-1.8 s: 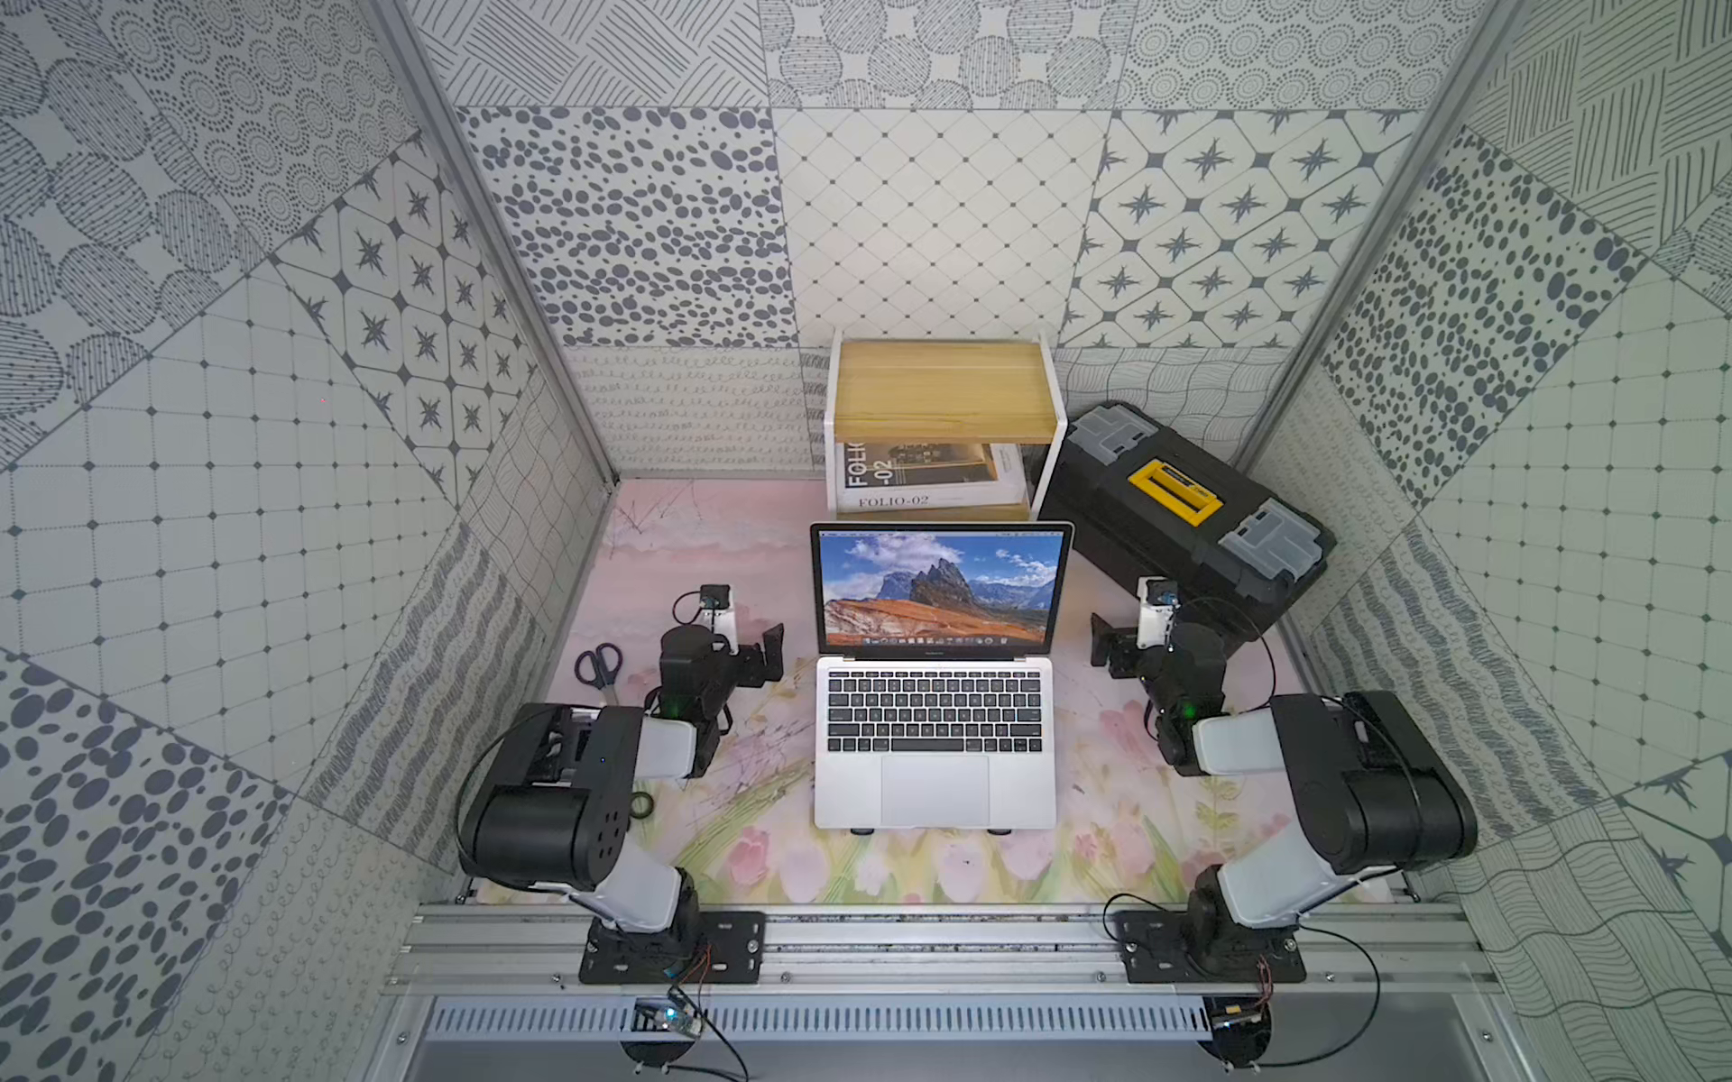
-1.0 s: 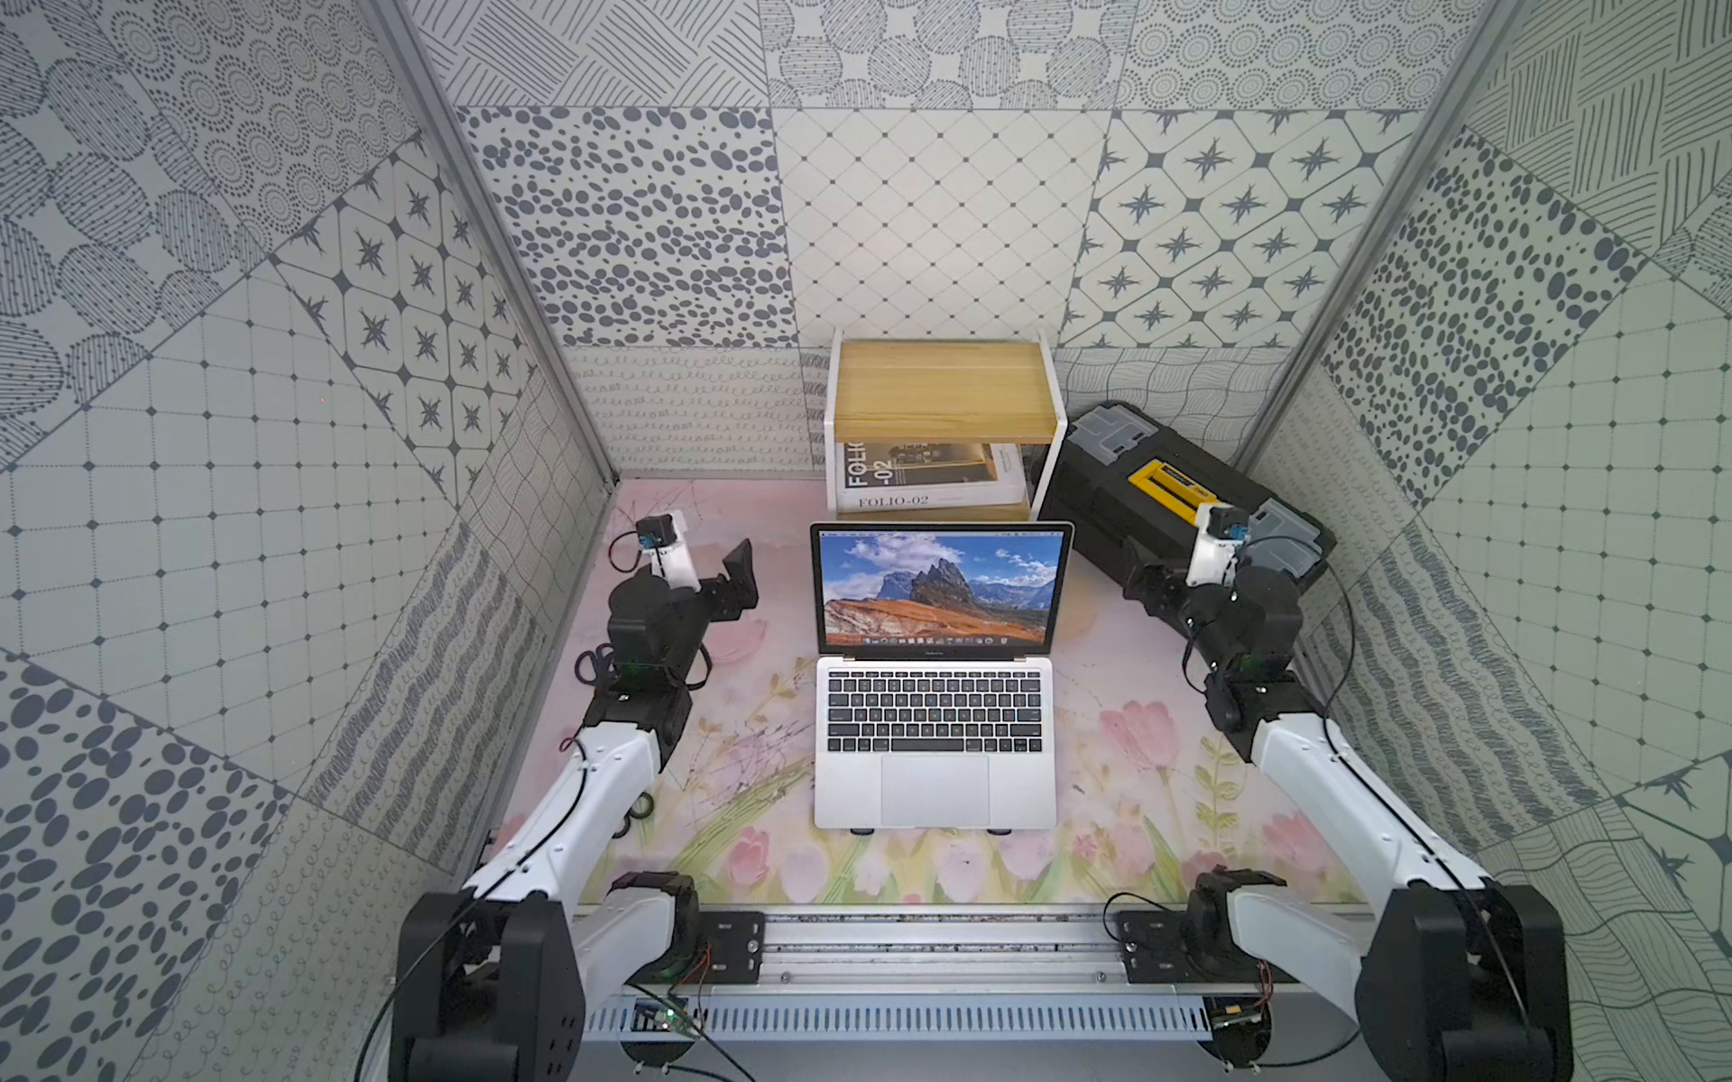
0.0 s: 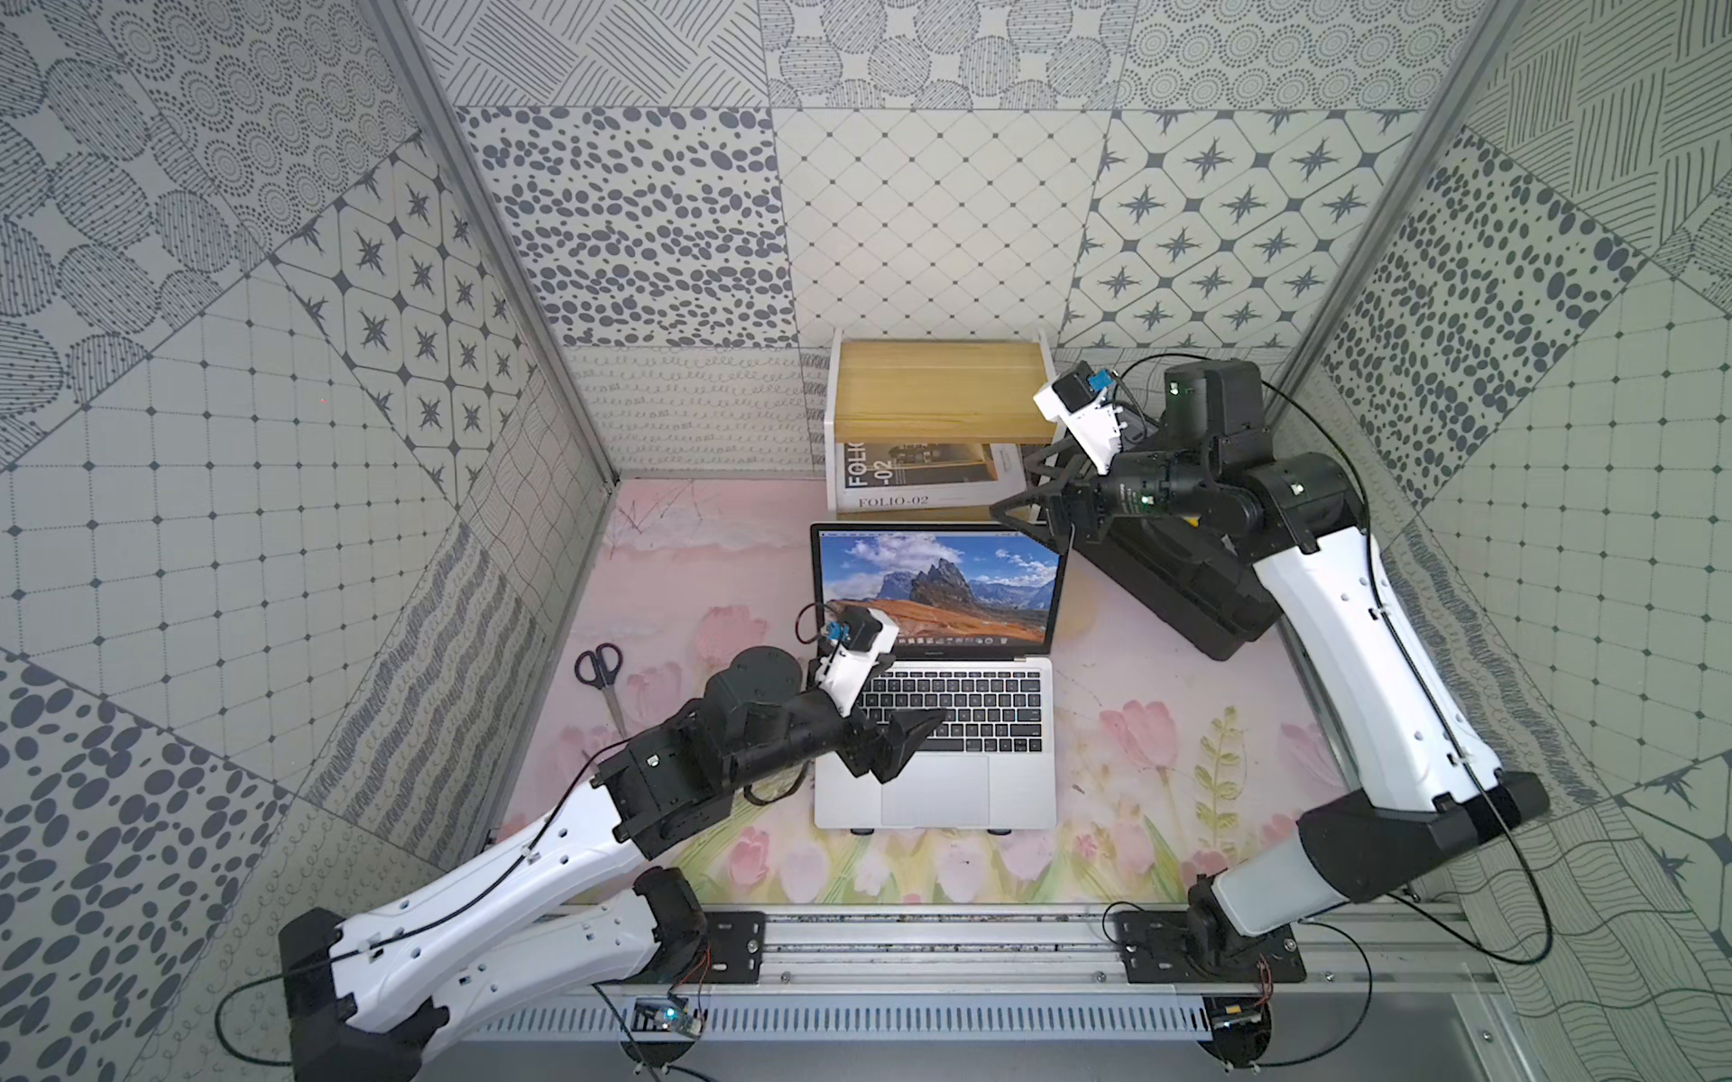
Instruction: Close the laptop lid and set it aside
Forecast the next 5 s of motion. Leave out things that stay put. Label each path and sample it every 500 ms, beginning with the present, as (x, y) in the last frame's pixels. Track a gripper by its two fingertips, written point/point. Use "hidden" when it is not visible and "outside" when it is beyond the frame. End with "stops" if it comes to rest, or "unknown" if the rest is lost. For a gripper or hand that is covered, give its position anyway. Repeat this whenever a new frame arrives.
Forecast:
silver laptop: (936, 671) (936, 671) (936, 672) (936, 674) (936, 678) (936, 682) (938, 682) (939, 682) (939, 689) (939, 706) (939, 713)
robot's left gripper: (894, 659)/(943, 711) (914, 750)/(954, 799) (910, 762)/(951, 798) (915, 751)/(956, 779) (911, 752)/(949, 772) (905, 758)/(944, 774) (920, 753)/(960, 767) (933, 750)/(972, 761) (939, 750)/(977, 759) (940, 750)/(978, 758) (924, 754)/(965, 762)
robot's right gripper: (991, 512)/(1025, 467) (934, 551)/(956, 503) (927, 566)/(947, 518) (918, 572)/(934, 529) (911, 582)/(924, 542) (908, 596)/(919, 553) (905, 600)/(916, 556) (908, 602)/(918, 556) (911, 622)/(920, 574) (908, 655)/(918, 604) (907, 665)/(918, 618)

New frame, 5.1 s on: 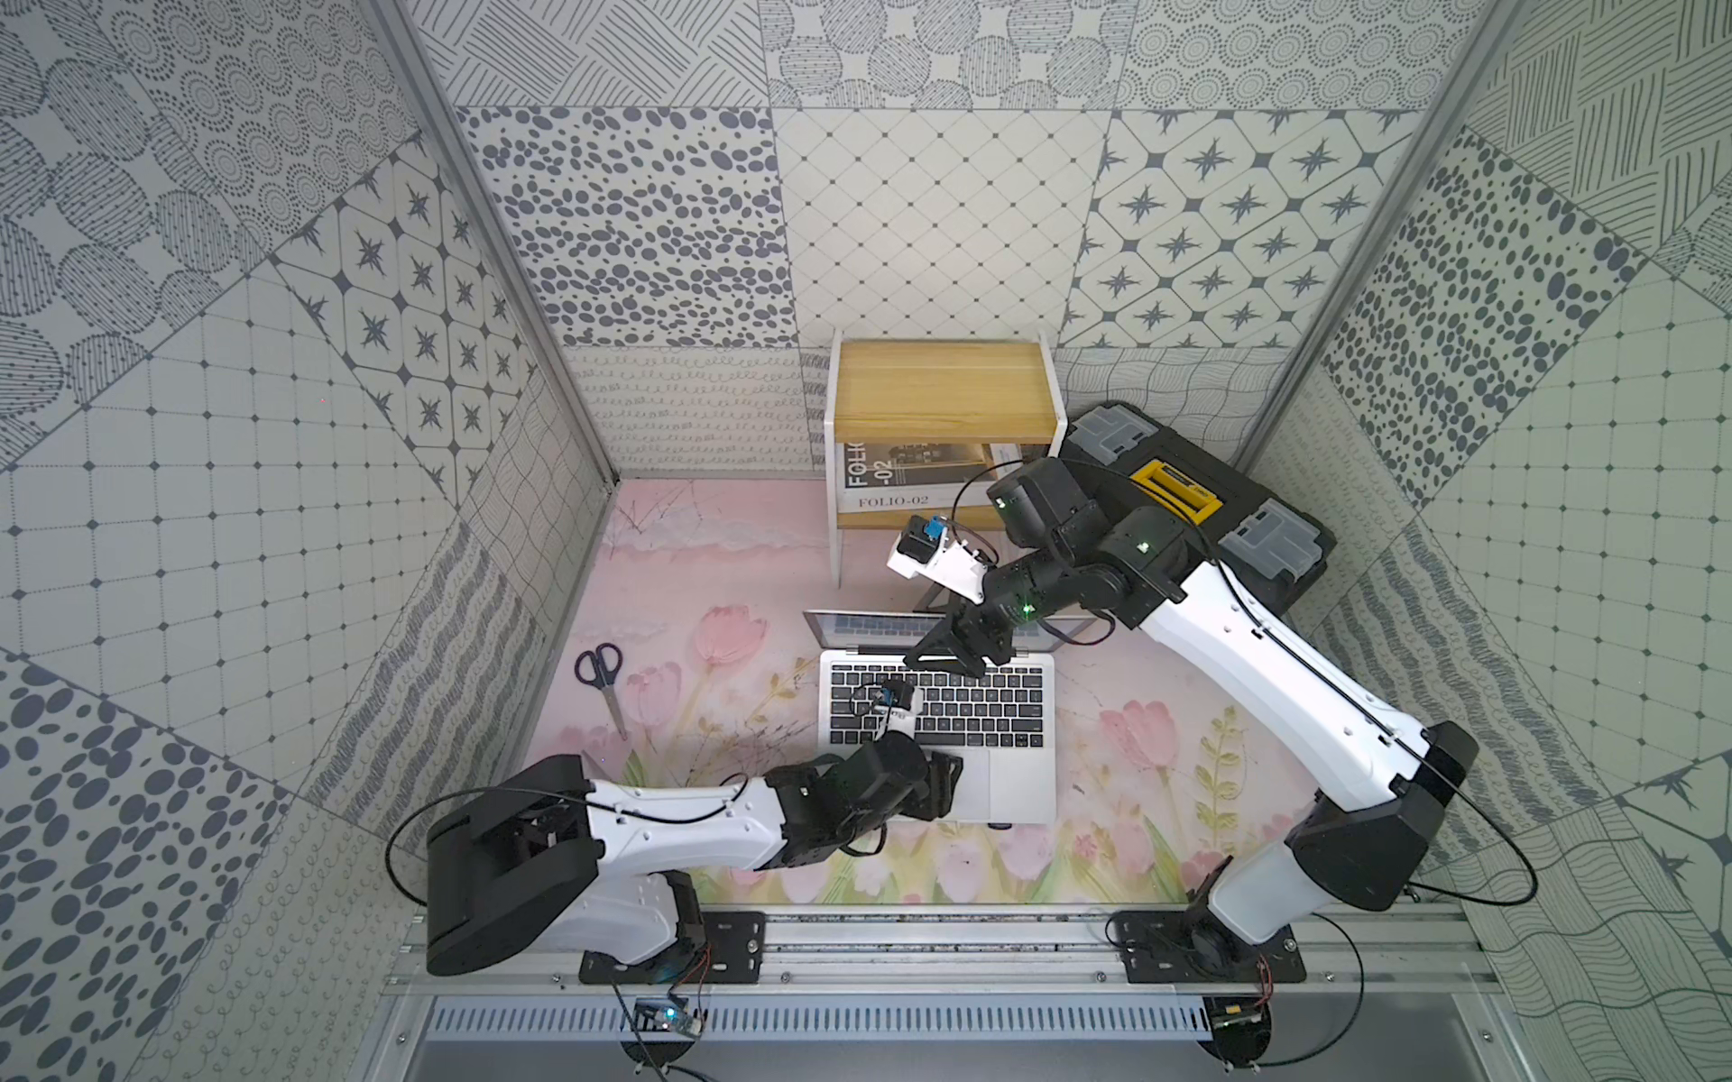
robot's left gripper: (917, 755)/(960, 763) (824, 738)/(876, 737) (729, 700)/(783, 685) (705, 626)/(767, 616) (779, 617)/(839, 624) (831, 646)/(883, 663) (846, 662)/(896, 683) (832, 672)/(885, 690) (821, 682)/(878, 698) (809, 681)/(870, 695) (803, 714)/(861, 723)
robot's right gripper: (906, 665)/(917, 618) (908, 667)/(918, 621) (905, 688)/(914, 640) (892, 741)/(900, 683) (892, 776)/(898, 713) (907, 780)/(915, 706) (996, 612)/(1049, 592) (1019, 676)/(1080, 673) (1028, 697)/(1092, 693) (1021, 694)/(1082, 691) (1018, 715)/(1078, 715)

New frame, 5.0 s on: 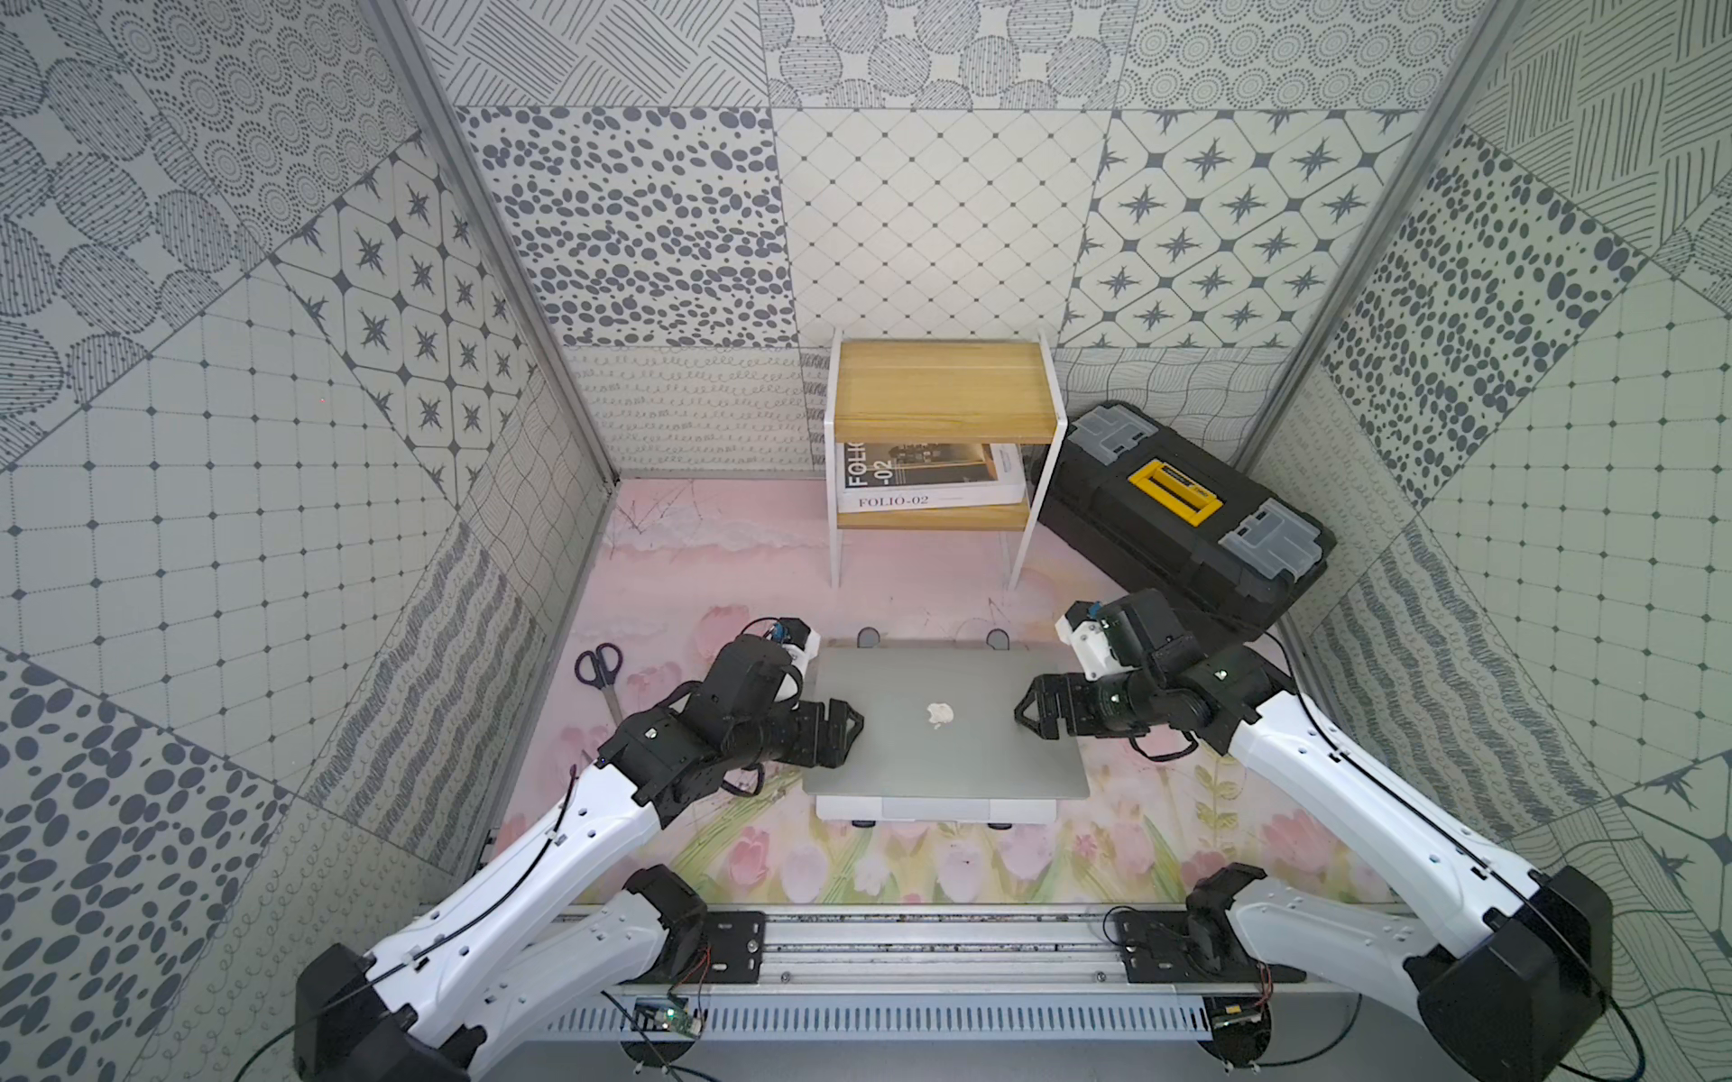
silver laptop: (942, 733) (939, 736) (939, 738) (937, 738) (936, 736) (936, 736) (939, 733) (936, 728) (935, 712) (934, 696) (954, 639)
robot's left gripper: (803, 714)/(861, 723) (804, 744)/(853, 740) (818, 742)/(859, 734) (819, 743)/(856, 734) (819, 744)/(852, 734) (827, 744)/(854, 734) (837, 740)/(855, 732) (829, 730)/(848, 721) (828, 729)/(848, 721) (822, 724)/(845, 714) (790, 618)/(812, 598)
robot's right gripper: (1018, 715)/(1078, 715) (1018, 728)/(1076, 730) (1015, 726)/(1065, 731) (1018, 720)/(1063, 726) (1015, 725)/(1050, 729) (1015, 730)/(1043, 734) (1021, 724)/(1044, 729) (1018, 714)/(1034, 721) (1014, 704)/(1021, 710) (1005, 696)/(1008, 699) (1032, 624)/(1033, 630)

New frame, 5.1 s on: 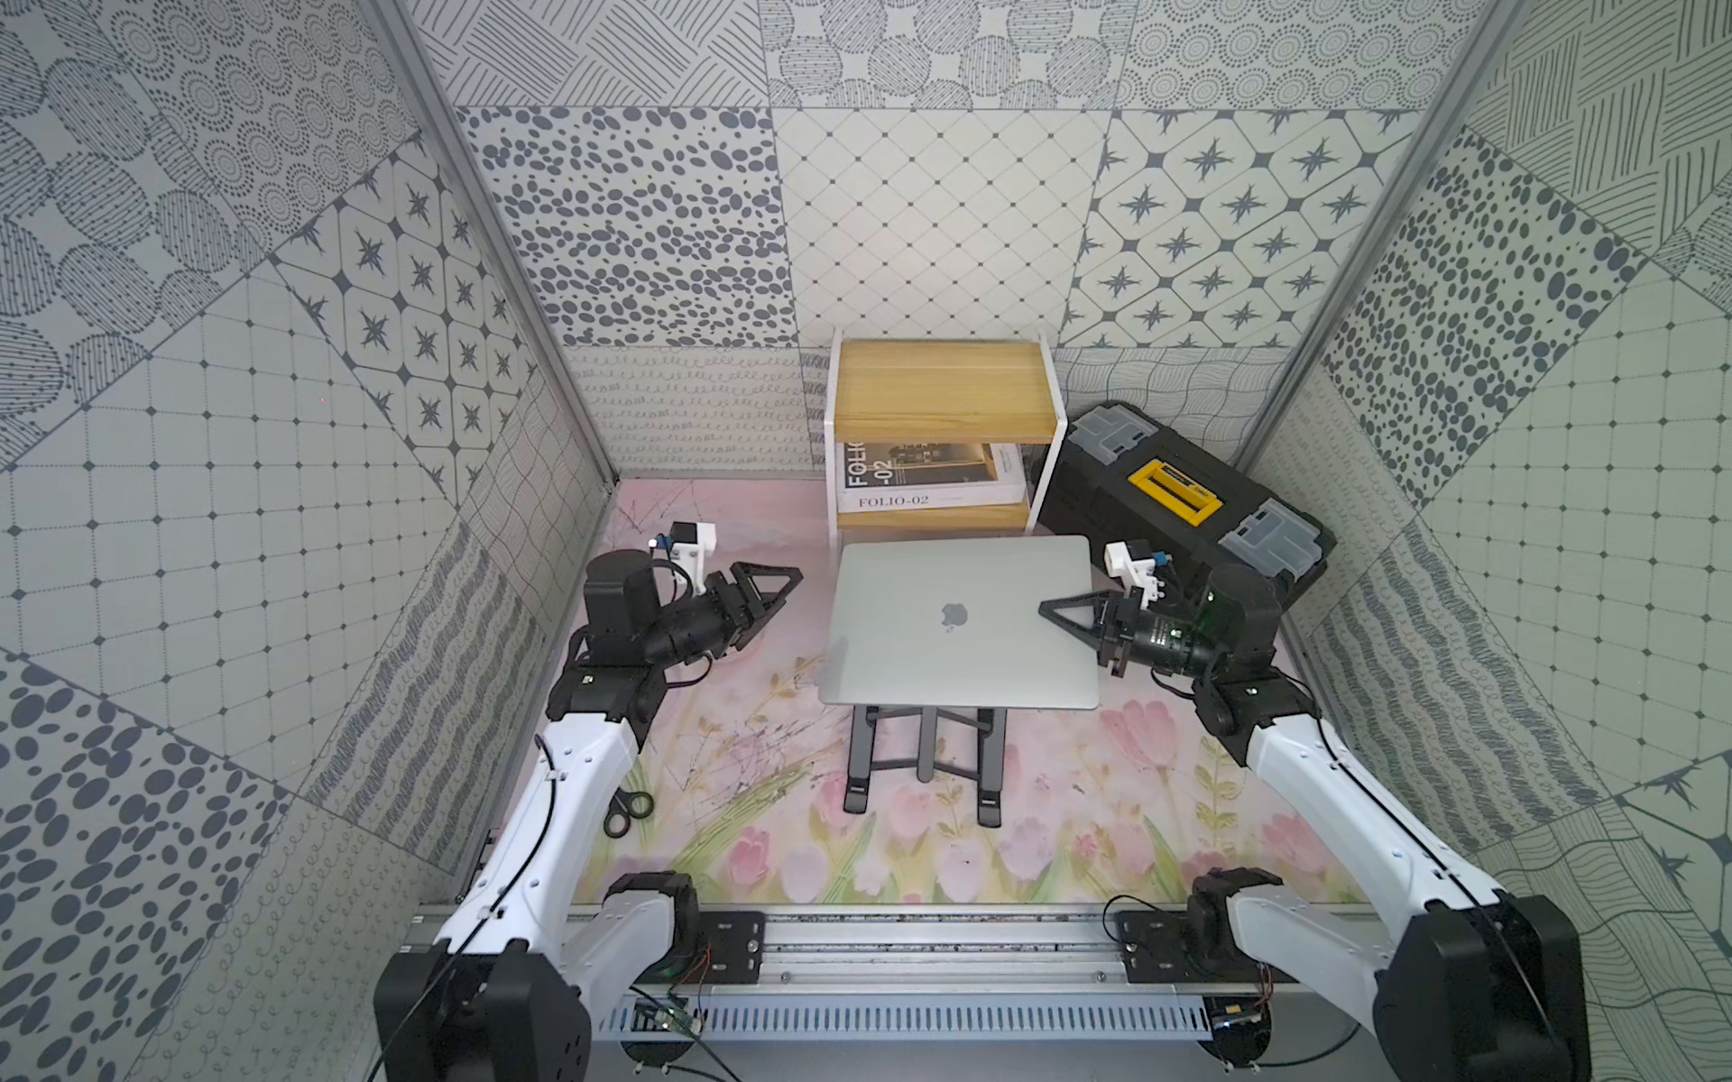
silver laptop: (961, 622) (969, 563) (950, 568) (938, 560) (931, 554) (937, 544) (941, 539) (947, 494) (946, 385) (949, 347) (944, 362)
robot's left gripper: (785, 598)/(801, 575) (793, 562)/(795, 532) (811, 556)/(805, 526) (830, 559)/(828, 543) (831, 552)/(830, 545) (835, 536)/(834, 529) (835, 537)/(835, 529) (830, 502)/(831, 491) (837, 363)/(838, 352) (853, 353)/(856, 340) (854, 364)/(861, 342)
robot's right gripper: (1040, 608)/(1040, 614) (1065, 545)/(1061, 550) (1042, 544)/(1038, 549) (1026, 537)/(1024, 543) (1022, 518)/(1016, 537) (1035, 517)/(1031, 535) (1050, 525)/(1048, 536) (1057, 471)/(1056, 478) (1058, 337)/(1057, 345) (1048, 323)/(1047, 331) (1043, 337)/(1043, 345)

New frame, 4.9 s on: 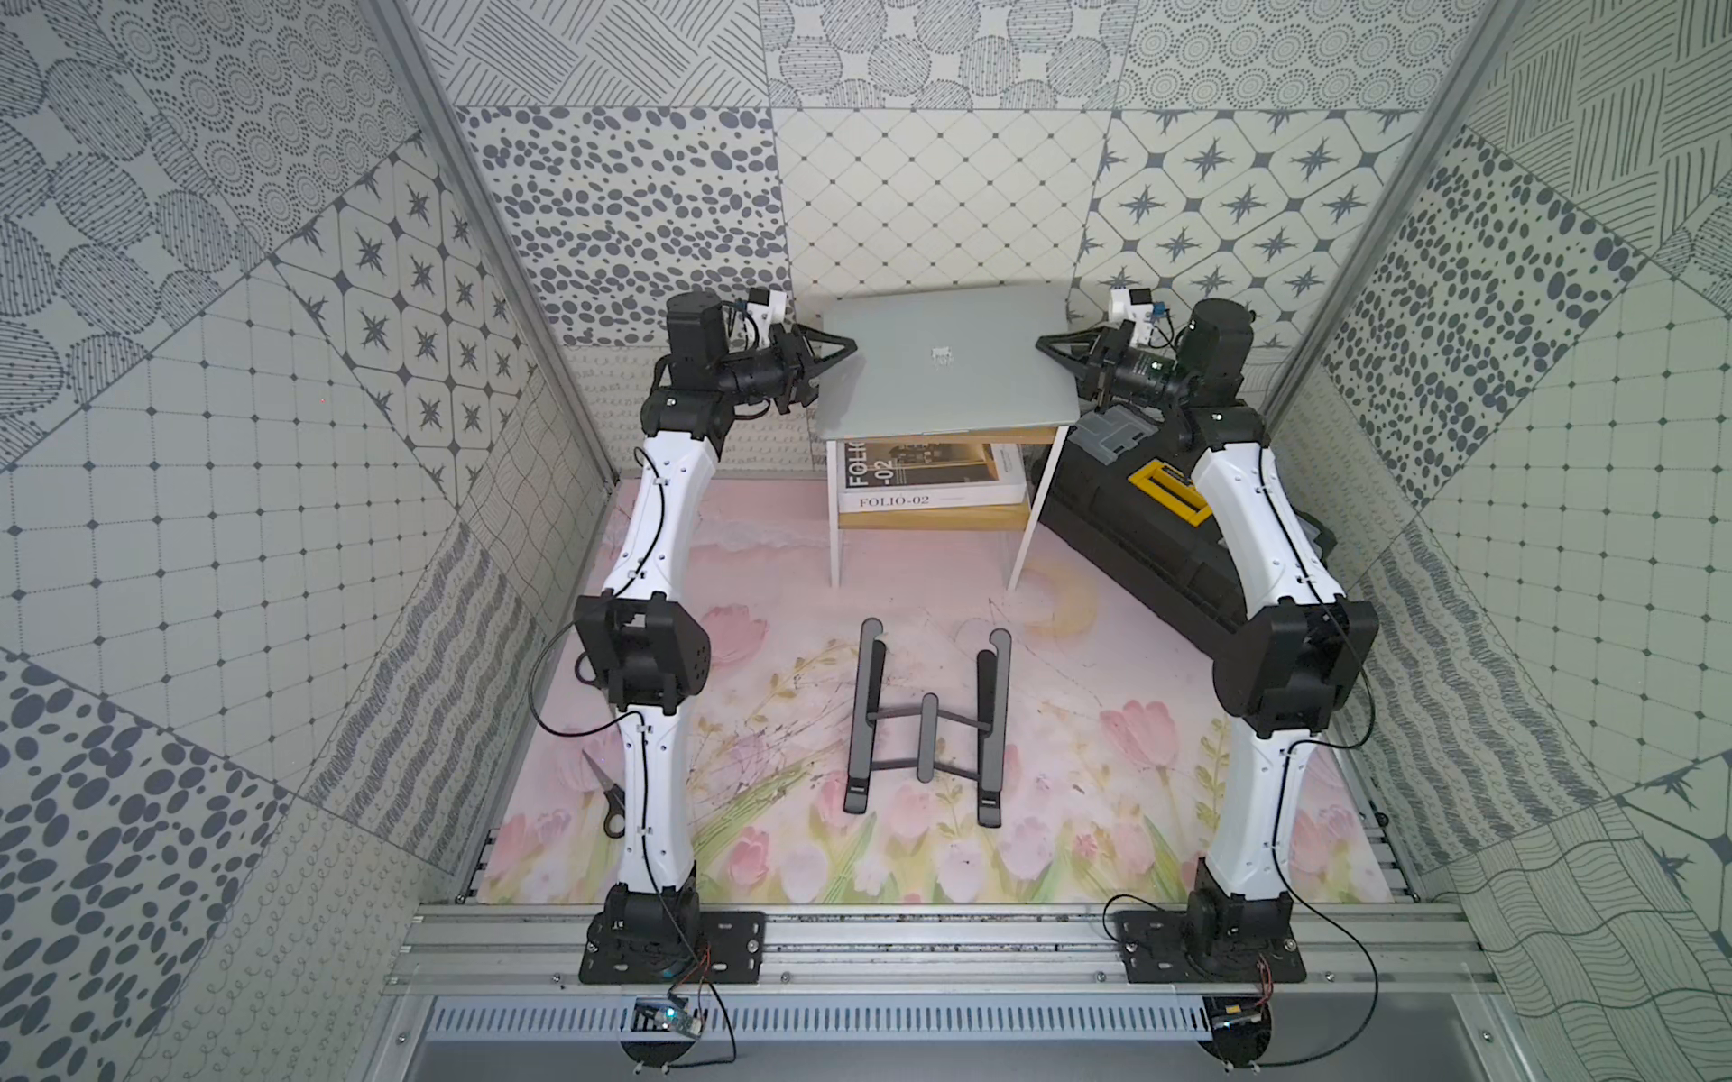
robot's left gripper: (854, 365)/(860, 346) (842, 360)/(851, 332) (826, 384)/(838, 357) (834, 388)/(846, 367) (834, 388)/(846, 368) (831, 387)/(842, 368) (829, 387)/(840, 368) (827, 387)/(837, 368) (825, 387)/(836, 367) (817, 388)/(830, 365) (776, 361)/(801, 327)
robot's right gripper: (1043, 339)/(1043, 347) (1039, 340)/(1039, 348) (1035, 340)/(1034, 348) (1034, 334)/(1034, 347) (1037, 334)/(1041, 352) (1032, 339)/(1039, 355) (1030, 344)/(1041, 358) (1029, 344)/(1043, 356) (1027, 343)/(1044, 355) (1021, 340)/(1050, 353) (1031, 340)/(1076, 357)

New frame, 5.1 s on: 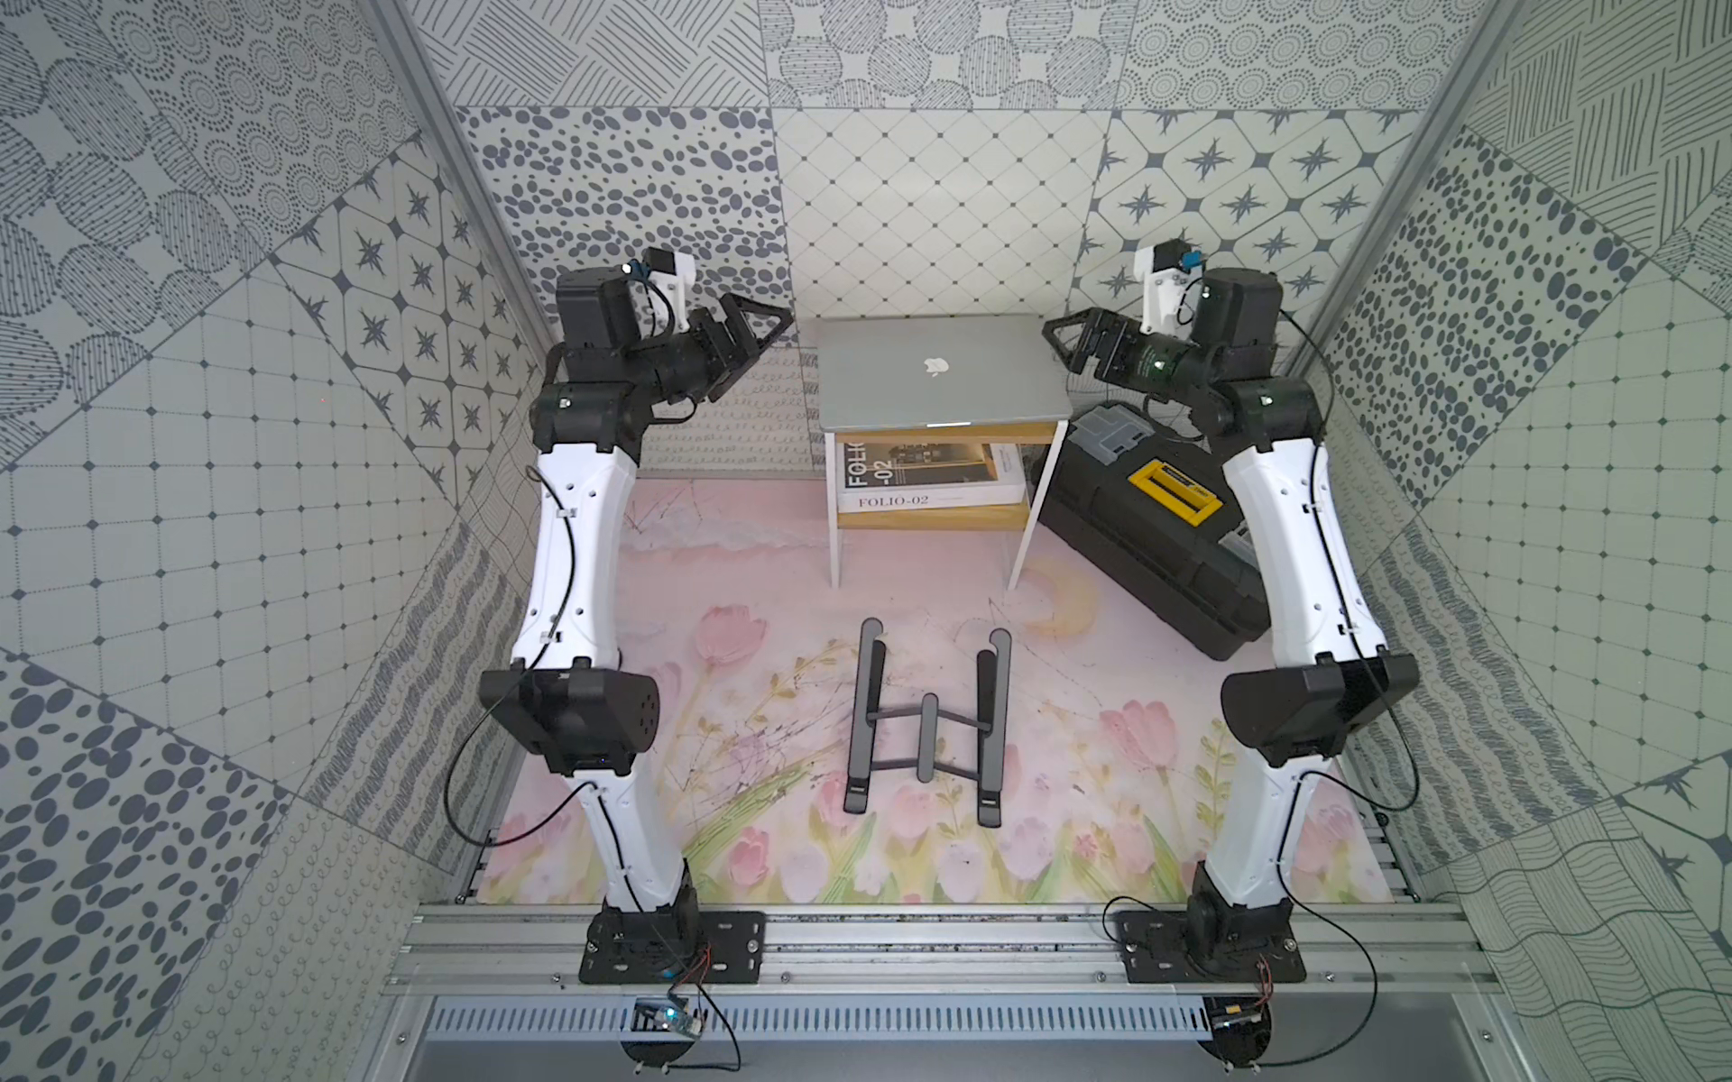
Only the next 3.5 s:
robot's left gripper: (762, 353)/(794, 318) (720, 453)/(783, 446) (694, 609)/(762, 610) (688, 655)/(755, 647) (677, 663)/(741, 650) (698, 661)/(757, 653) (714, 625)/(773, 623) (719, 628)/(778, 627)
robot's right gripper: (1045, 327)/(1092, 343) (1097, 462)/(1161, 451) (1122, 619)/(1192, 606) (1109, 649)/(1178, 646) (1131, 643)/(1197, 649) (1125, 634)/(1186, 640) (1114, 604)/(1174, 608) (1112, 612)/(1171, 616)

